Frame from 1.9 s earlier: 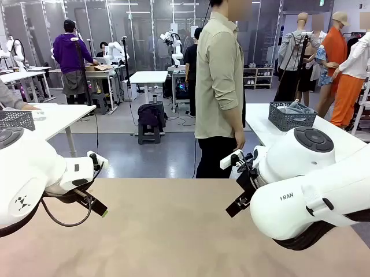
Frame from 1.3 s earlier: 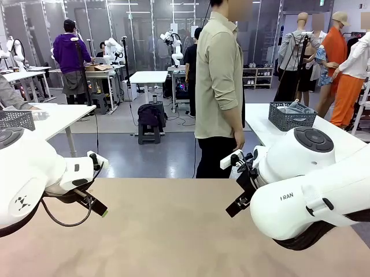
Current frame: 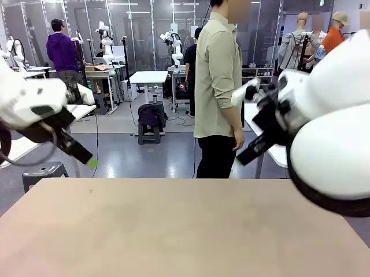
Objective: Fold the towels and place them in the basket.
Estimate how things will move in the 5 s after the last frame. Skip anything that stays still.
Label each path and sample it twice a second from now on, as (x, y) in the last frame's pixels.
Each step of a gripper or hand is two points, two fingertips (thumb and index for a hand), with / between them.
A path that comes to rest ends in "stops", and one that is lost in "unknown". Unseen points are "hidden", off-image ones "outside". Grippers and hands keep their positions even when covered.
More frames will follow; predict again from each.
light blue towel: hidden (294, 109) (294, 109) (294, 109) (294, 109) (294, 109) (294, 109) (294, 109) (293, 106) (287, 92) (281, 78)
dark gray plastic basket: hidden (293, 117) (293, 117) (293, 117) (293, 117) (293, 117) (293, 117) (293, 117) (292, 114) (290, 99) (288, 84)
gray and green towel pile: hidden (291, 111) (291, 111) (291, 111) (291, 111) (291, 111) (291, 111) (291, 111) (291, 109) (287, 96) (284, 83)
hand on the left: (242, 145)/(234, 150) (241, 143)/(234, 149) (239, 141)/(231, 146) (239, 139)/(231, 143) (245, 139)/(237, 144) (251, 139)/(243, 144) (255, 142)/(245, 148) (272, 134)/(265, 141) (301, 108)/(304, 115) (296, 94)/(300, 100) (291, 80)/(296, 86)
robot's left gripper: (95, 165)/(77, 151) (55, 123)/(38, 107) outside outside outside outside outside outside outside stops
robot's right gripper: (261, 143)/(239, 160) (294, 97)/(265, 117) (331, 77)/(296, 94) (330, 77)/(296, 95) (342, 73)/(307, 87) outside outside outside outside outside outside

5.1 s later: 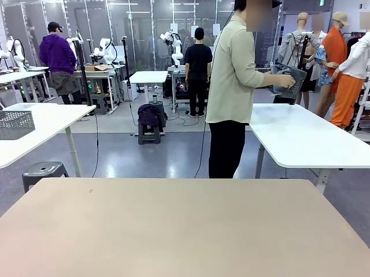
light blue towel: (280, 75) (272, 87) (264, 100) hidden hidden hidden hidden hidden hidden hidden (261, 102)
dark gray plastic basket: (288, 81) (290, 74) (292, 68) (300, 84) (309, 106) (318, 128) (332, 136) (345, 140) stops
gray and green towel pile: (283, 81) (279, 94) (275, 106) (275, 109) (275, 109) (275, 109) hidden hidden hidden hidden (275, 109)
hand on the left: (290, 77)/(295, 83) (293, 71)/(297, 75) (296, 65)/(300, 67) (300, 81)/(304, 86) (304, 102)/(309, 112) (308, 124)/(313, 137) (323, 131)/(328, 144) (332, 135)/(335, 146) (302, 138)/(301, 147) (271, 142)/(267, 148) (253, 147)/(245, 152)
hand on the right: (271, 72)/(274, 73) (272, 69)/(276, 70) (274, 66)/(279, 66) (278, 77)/(284, 78) (284, 92)/(290, 94) (290, 107)/(295, 109) (278, 113)/(280, 116) (266, 115)/(263, 119) (264, 110)/(264, 112) (262, 106)/(264, 105) (260, 102)/(263, 100)

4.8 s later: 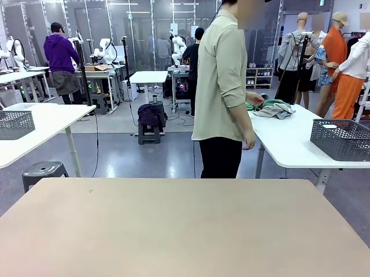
light blue towel: (262, 102) (261, 101) (260, 94) (256, 108) (253, 122) (218, 136) (176, 149) (169, 160) (171, 163) (175, 195) (178, 235)
hand on the left: (253, 144)/(246, 149) (253, 152)/(244, 157) (254, 155)/(245, 160) (254, 138)/(247, 144) (254, 121)/(250, 127) (218, 122)/(215, 128) (174, 128)/(170, 134) (143, 140)/(143, 145) (122, 126)/(121, 133) (128, 153)/(126, 160) (140, 192)/(138, 199)
hand on the right: (261, 103)/(264, 100) (258, 100)/(262, 99) (263, 83)/(267, 81) (256, 90)/(260, 91) (249, 97)/(253, 101) (222, 105)/(226, 110) (190, 114)/(193, 118) (191, 131)/(192, 135) (217, 122)/(223, 126) (222, 156)/(228, 158) (220, 201)/(225, 203)

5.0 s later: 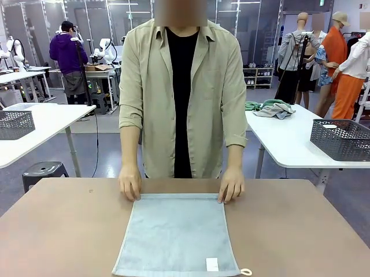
hand on the left: (140, 192)/(138, 199) (142, 188)/(139, 194) (143, 166)/(143, 171) (127, 167)/(125, 173) (166, 156)/(164, 161) (206, 145)/(203, 150) (237, 137)/(232, 143) (229, 144)/(220, 149) (245, 124)/(240, 129) (261, 105)/(259, 109) (276, 87)/(277, 91)
hand on the right: (220, 201)/(225, 203) (219, 196)/(224, 193) (238, 157)/(245, 161) (221, 148)/(225, 153) (231, 132)/(235, 136) (241, 116)/(245, 118) (249, 104)/(254, 105) (251, 106)/(256, 107) (256, 98)/(261, 99) (261, 91)/(266, 91) (265, 85)/(270, 84)
robot's left gripper: outside outside outside outside (15, 93)/(33, 78) (19, 132)/(44, 109) (20, 133)/(45, 111) (54, 151)/(75, 129) (95, 199)/(111, 175) (103, 250)/(119, 218) (101, 272)/(114, 239)
robot's right gripper: outside outside outside outside/(359, 47) (305, 109)/(301, 125) (282, 139)/(291, 169) (282, 139)/(292, 169) (273, 148)/(280, 176) (254, 195)/(260, 223) (239, 232)/(247, 264) (230, 244)/(235, 274)

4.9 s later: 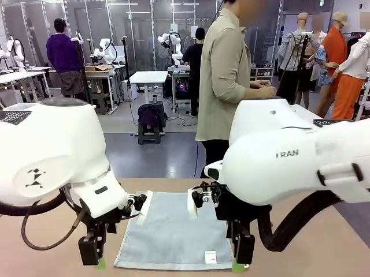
green towel: hidden hidden (269, 108) (269, 112) (273, 119) (303, 96) (293, 121) (283, 128) (276, 129) stops
hand on the left: (274, 89)/(275, 93) (282, 78)/(286, 83) (288, 75)/(293, 80) (288, 88)/(289, 94) (294, 96)/(294, 103) (311, 76)/(314, 82) (290, 111)/(289, 119) (271, 128)/(268, 135) (262, 127)/(259, 134) (284, 119)/(283, 126) (296, 120)/(293, 127)
hand on the right: (265, 85)/(270, 84) (265, 85)/(270, 85) (267, 84)/(272, 84) (270, 81)/(275, 81) outside (289, 68)/(292, 71) (271, 98)/(273, 102) outside outside outside outside
robot's left gripper: (101, 268)/(114, 235) (106, 276)/(118, 246) outside/(119, 247) outside/(119, 249) outside/(121, 257) outside/(122, 251) outside/(127, 250) outside/(126, 251) outside/(125, 250) (118, 273)/(123, 255) (119, 263)/(120, 258)
robot's right gripper: (231, 241)/(236, 272) (226, 251)/outside (226, 252)/outside (227, 253)/outside (230, 254)/outside (231, 255)/outside (231, 257)/outside (230, 261)/outside (229, 256)/outside (229, 263)/(231, 275) (228, 265)/(229, 266)

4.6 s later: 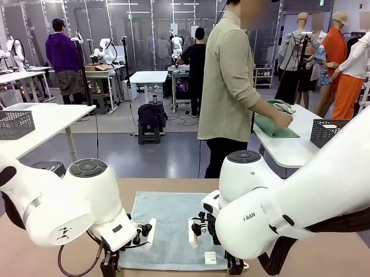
light blue towel: (177, 231) (177, 231) (177, 231) (176, 227) (175, 224) (175, 223) (174, 220) (174, 218) (175, 215) stops
hand on the left: (290, 117)/(289, 124) (297, 121)/(294, 128) (298, 127)/(295, 134) (292, 132)/(289, 138) (282, 132)/(279, 138) (281, 131)/(278, 137) (280, 123)/(279, 128) outside outside outside outside
robot's left gripper: (118, 272)/(122, 256) (120, 260)/(120, 259) (120, 260)/(120, 257) (119, 248)/(119, 246) (113, 241)/(114, 239) (114, 242)/(115, 239) (115, 225)/(116, 223) (121, 210)/(121, 208) (128, 201)/(128, 199) (133, 200)/(133, 199) (133, 203)/(134, 200)
robot's right gripper: (229, 264)/(230, 273) (228, 265)/(229, 266) (228, 265)/(229, 266) (230, 259)/(230, 261) (232, 250)/(232, 252) (232, 251)/(232, 252) (229, 229)/(230, 230) (225, 209)/(225, 210) (223, 203)/(224, 204) (222, 202)/(222, 203) (221, 204)/(221, 205)

